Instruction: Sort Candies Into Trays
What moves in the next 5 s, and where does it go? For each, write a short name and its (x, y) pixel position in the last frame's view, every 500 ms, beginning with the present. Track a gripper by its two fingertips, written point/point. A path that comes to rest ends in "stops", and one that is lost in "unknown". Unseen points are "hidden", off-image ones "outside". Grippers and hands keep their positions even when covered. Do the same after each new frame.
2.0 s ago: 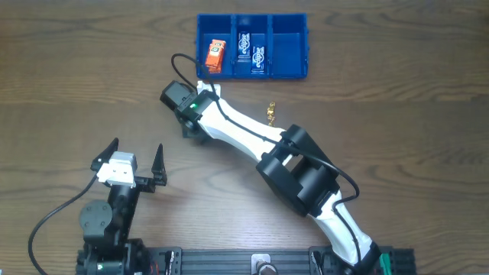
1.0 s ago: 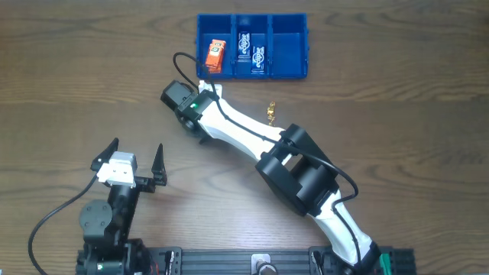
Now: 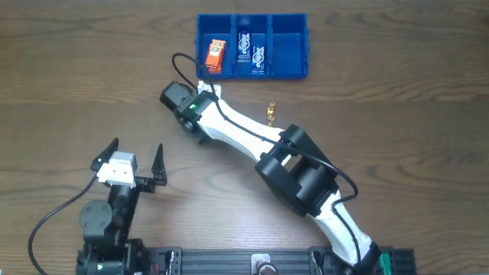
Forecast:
robot's right gripper: (210, 126)/(215, 126) (213, 126)/(217, 126) (286, 38)/(290, 39) (289, 40)/(293, 41) (271, 46)/(306, 47) (271, 68)/(314, 66) (256, 123)/(288, 123) (261, 128)/(282, 128) (268, 126)/(272, 126) (283, 78)/(288, 78) (289, 47)/(294, 47)

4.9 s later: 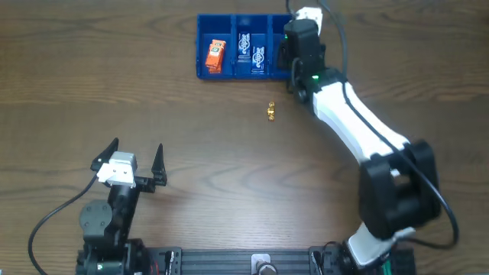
gold-wrapped candy: (271, 112) (271, 112) hidden hidden hidden hidden hidden hidden hidden hidden (280, 64)
robot's right gripper: (292, 40)/(297, 41) (273, 45)/(307, 45) (273, 58)/(311, 57) (254, 110)/(286, 109) (255, 110)/(284, 111) (258, 110)/(285, 113) (268, 110)/(276, 111) (274, 103)/(279, 104) (286, 18)/(293, 18) (285, 37)/(290, 37) (271, 44)/(308, 39)

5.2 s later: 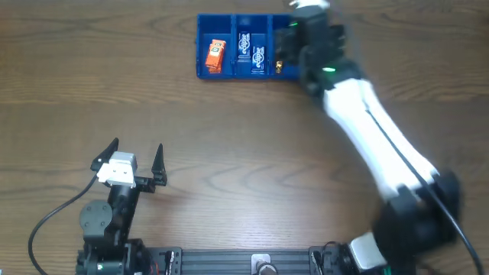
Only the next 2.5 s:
robot's right gripper: (291, 29)/(332, 26) (369, 102)/(419, 111) (350, 124)/(394, 128) (344, 137)/(385, 139) stops

